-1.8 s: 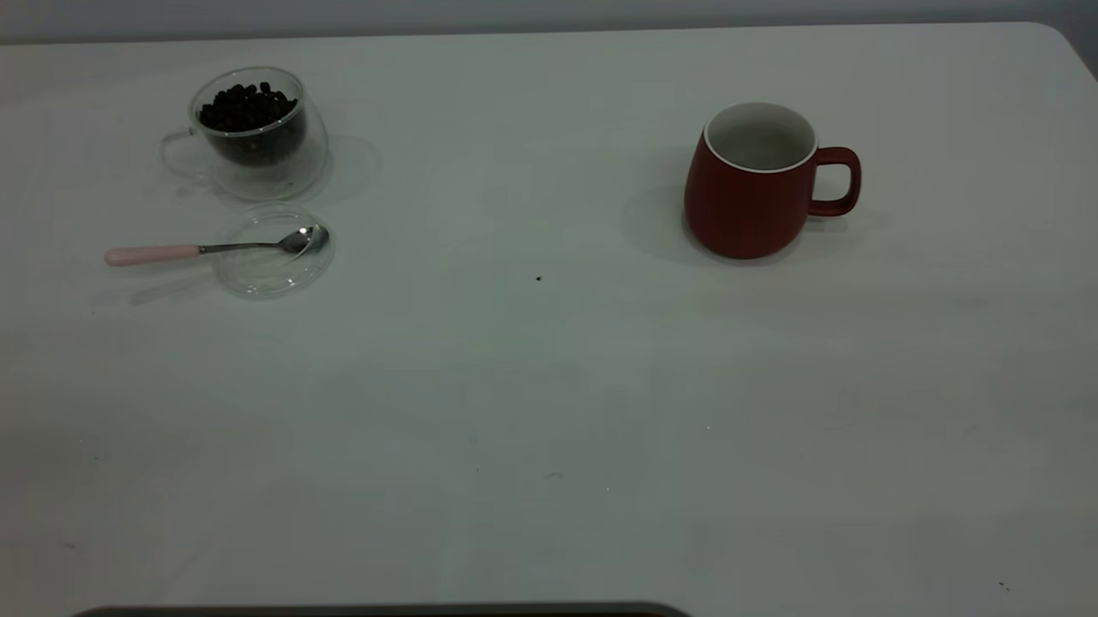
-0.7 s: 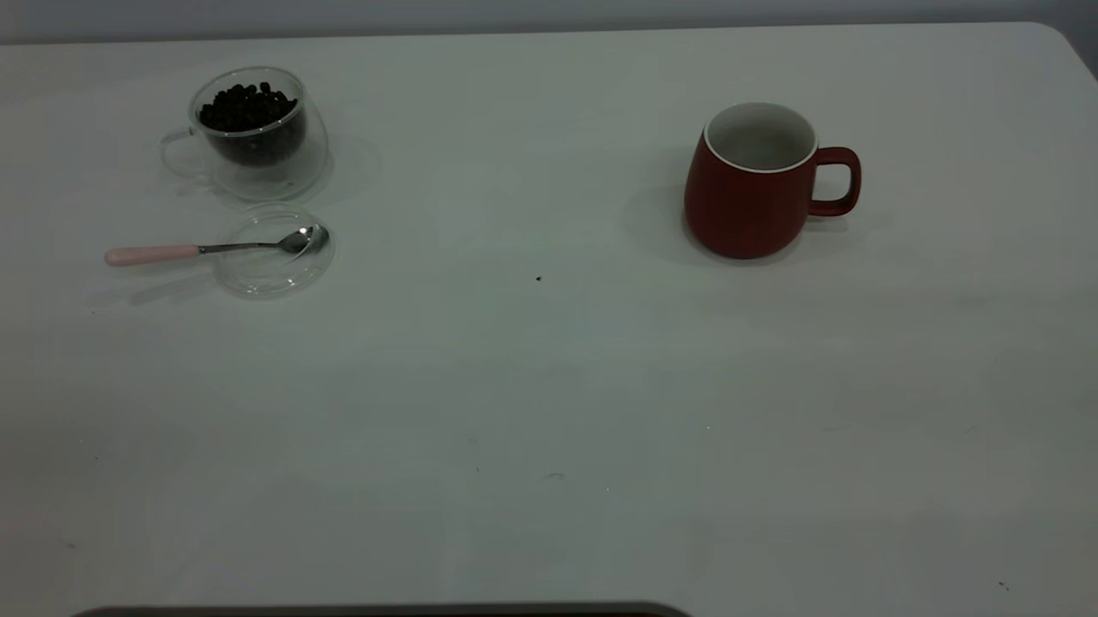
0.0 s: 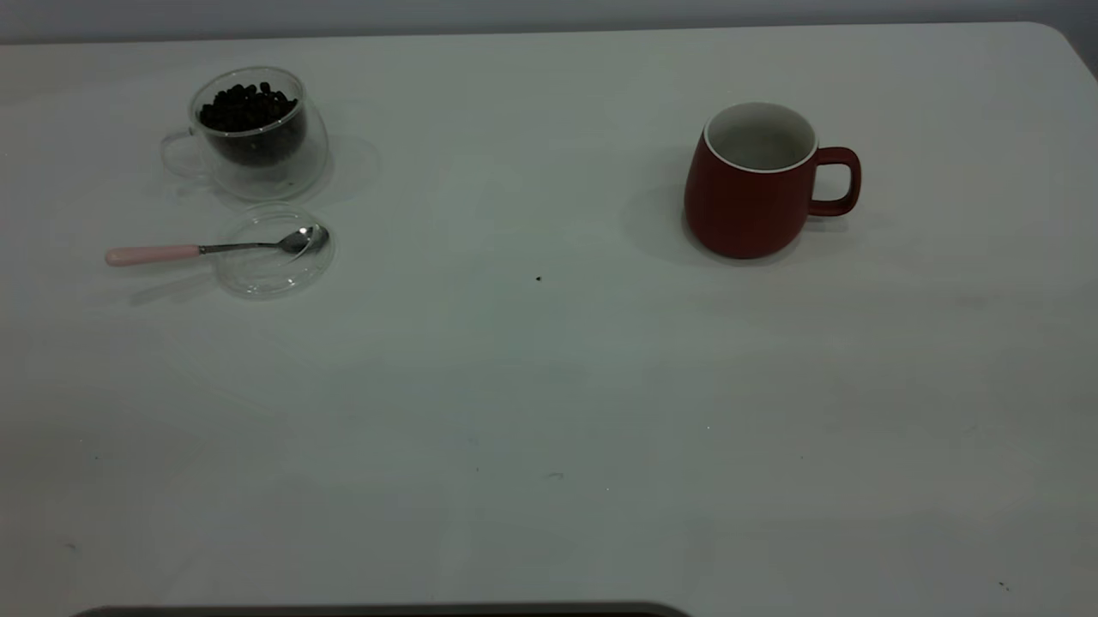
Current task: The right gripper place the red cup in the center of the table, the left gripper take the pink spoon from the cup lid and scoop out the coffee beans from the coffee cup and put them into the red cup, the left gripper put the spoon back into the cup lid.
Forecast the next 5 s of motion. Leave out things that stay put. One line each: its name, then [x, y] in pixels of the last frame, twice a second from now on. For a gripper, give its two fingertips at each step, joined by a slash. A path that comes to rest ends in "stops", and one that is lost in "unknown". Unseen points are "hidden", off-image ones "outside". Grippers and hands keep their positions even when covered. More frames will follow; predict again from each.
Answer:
red mug: [762, 180] [762, 180] [762, 180] [761, 180] [754, 178] [746, 177] [631, 183] [546, 190] [527, 192] stops
robot's right gripper: outside outside outside [943, 154]/[981, 107] [838, 202]/[853, 149] [809, 214]/[826, 160] [674, 207]/[700, 153] [535, 211]/[568, 151] outside outside outside

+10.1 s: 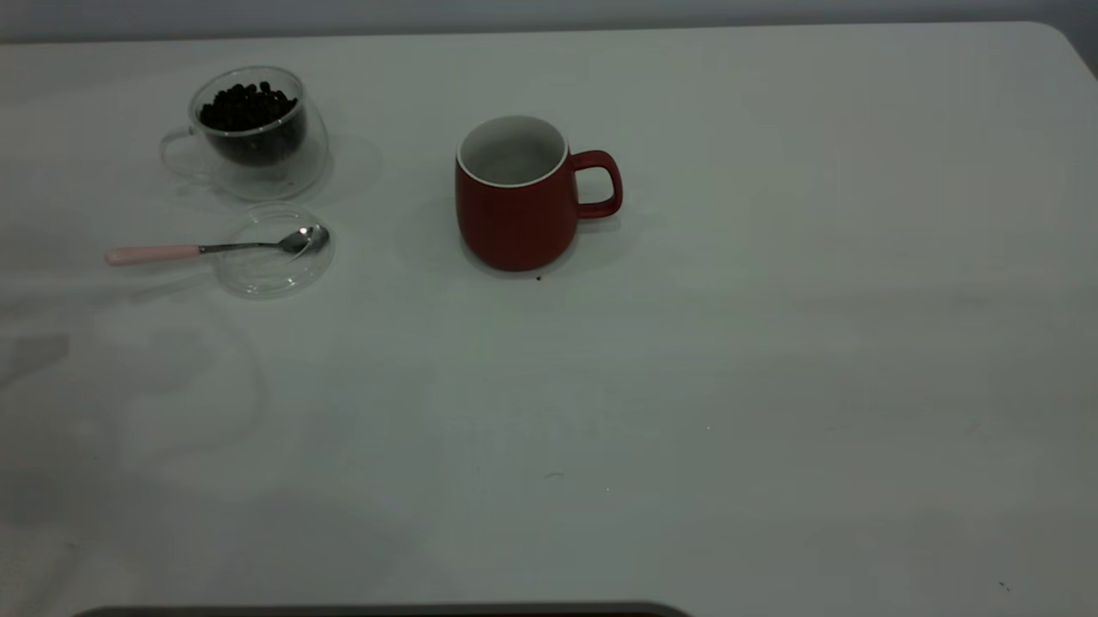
pink-handled spoon: [218, 249] [218, 249] [218, 249] [219, 244] [222, 244] [159, 210] [96, 107] [103, 74] [150, 95] [185, 111] [172, 111]
robot's left gripper: outside [36, 305]/[53, 244] [142, 289]/[158, 230] [155, 260]/[161, 218] [156, 249]/[158, 238] [83, 219]/[83, 208] outside [56, 62]/[63, 57] [113, 87]/[121, 83] [126, 103]/[133, 95] [103, 121]/[108, 111]

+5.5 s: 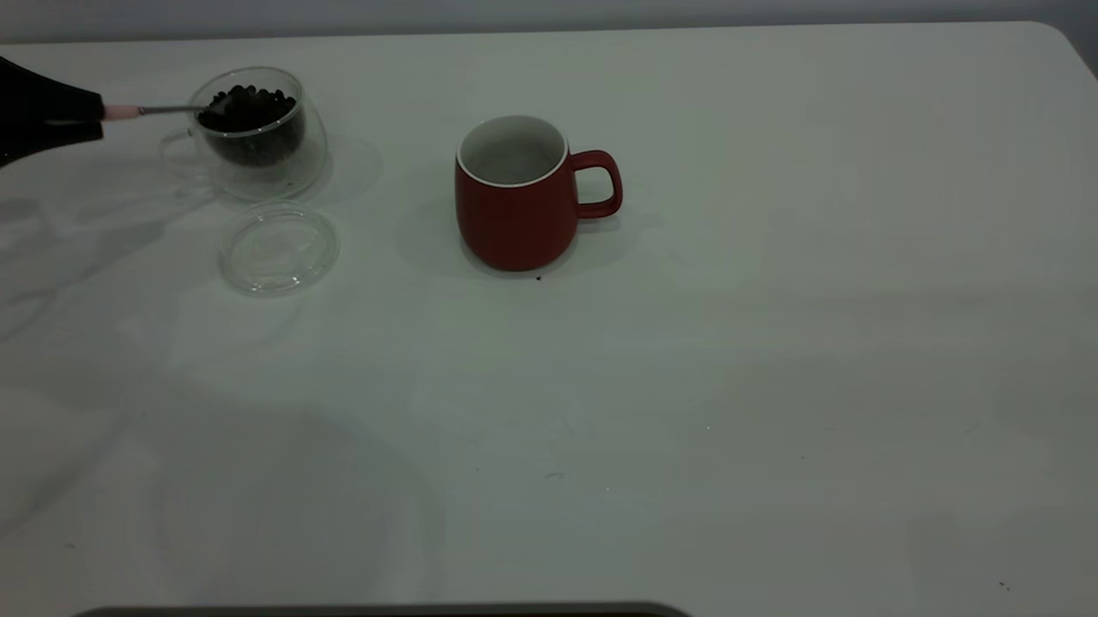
pink-handled spoon: [160, 110] [161, 105] [177, 100] [210, 94] [300, 87] [360, 88] [383, 102] [406, 113] [425, 112] [407, 100] [245, 82]
robot's left gripper: [90, 122]/[91, 109] [95, 127]/[94, 114] [100, 134]/[98, 122] [126, 103]/[125, 90] [233, 87]/[233, 74] [312, 98]/[313, 85] [343, 104]/[344, 93] [339, 116]/[342, 109] [365, 117]/[367, 114] [354, 100]/[356, 94] [138, 105]/[138, 96]

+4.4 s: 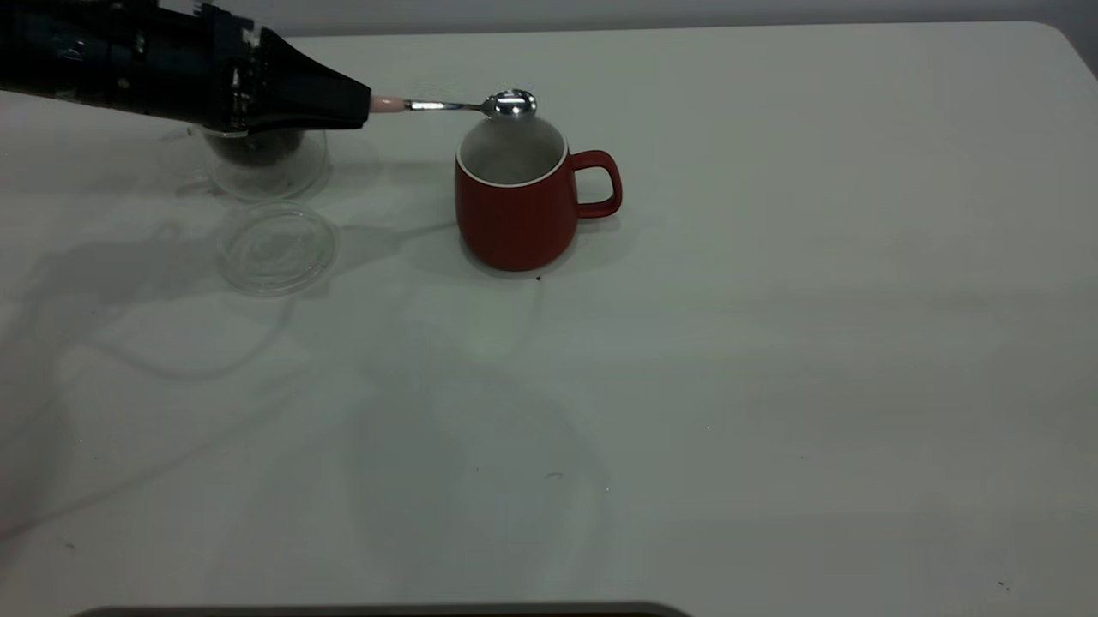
pink-handled spoon: [429, 105] [252, 71] [197, 168] [166, 240] [194, 245] [223, 250] stops
robot's left gripper: [361, 107]/[364, 102] [169, 87]/[169, 78] [46, 201]/[48, 191] [90, 248]/[92, 238] [124, 265]/[126, 255] [157, 266]/[159, 256] [164, 269]/[167, 259] [162, 280]/[168, 254] [153, 283]/[163, 244] [116, 247]/[127, 209] [50, 199]/[79, 163]

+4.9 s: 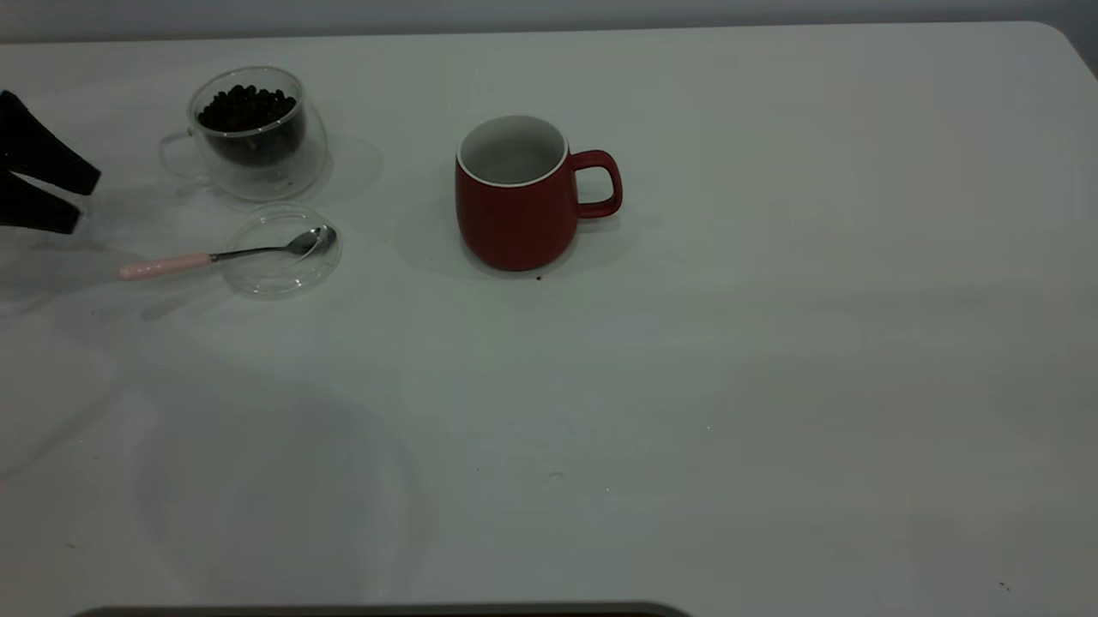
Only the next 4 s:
robot's left gripper: [69, 218]/[88, 179] [7, 35]/[66, 21] outside outside outside outside outside outside outside

